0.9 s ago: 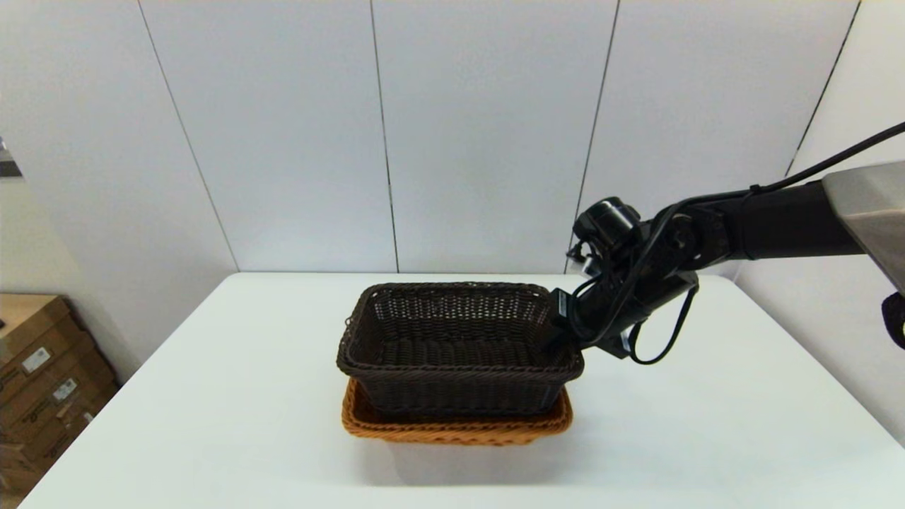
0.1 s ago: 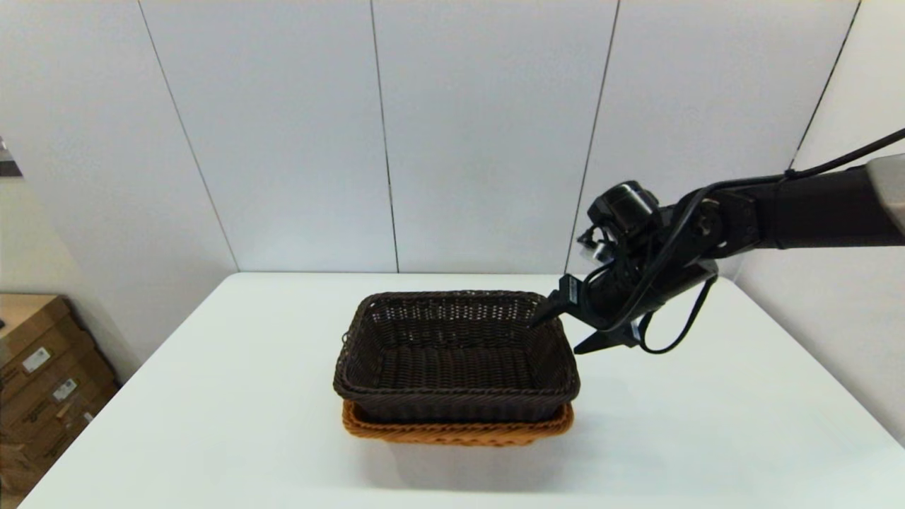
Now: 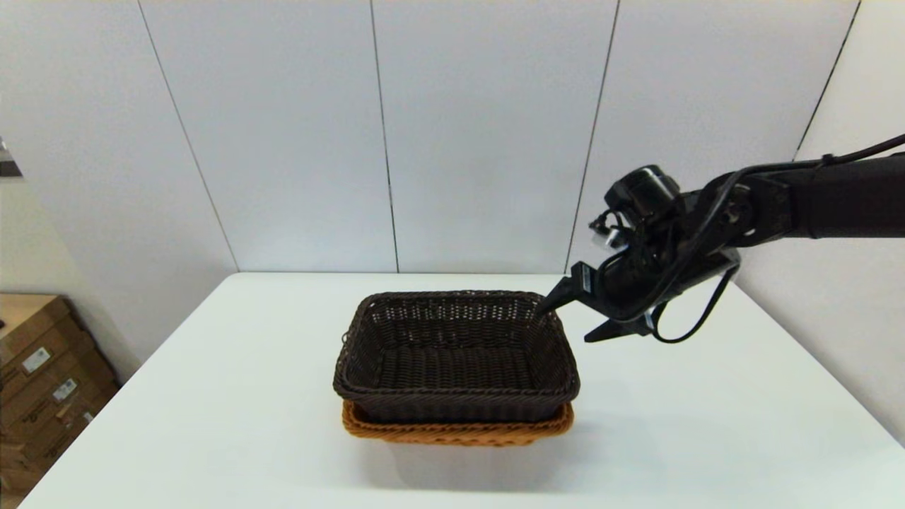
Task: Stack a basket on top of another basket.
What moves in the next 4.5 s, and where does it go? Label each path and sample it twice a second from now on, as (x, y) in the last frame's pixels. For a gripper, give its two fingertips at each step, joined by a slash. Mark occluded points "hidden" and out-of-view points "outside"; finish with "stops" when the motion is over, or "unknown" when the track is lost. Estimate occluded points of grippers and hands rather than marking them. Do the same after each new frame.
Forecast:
robot's right gripper: (540, 319)/(585, 342) (613, 263)/(670, 291) (824, 419)/(885, 415) outside outside outside outside outside stops

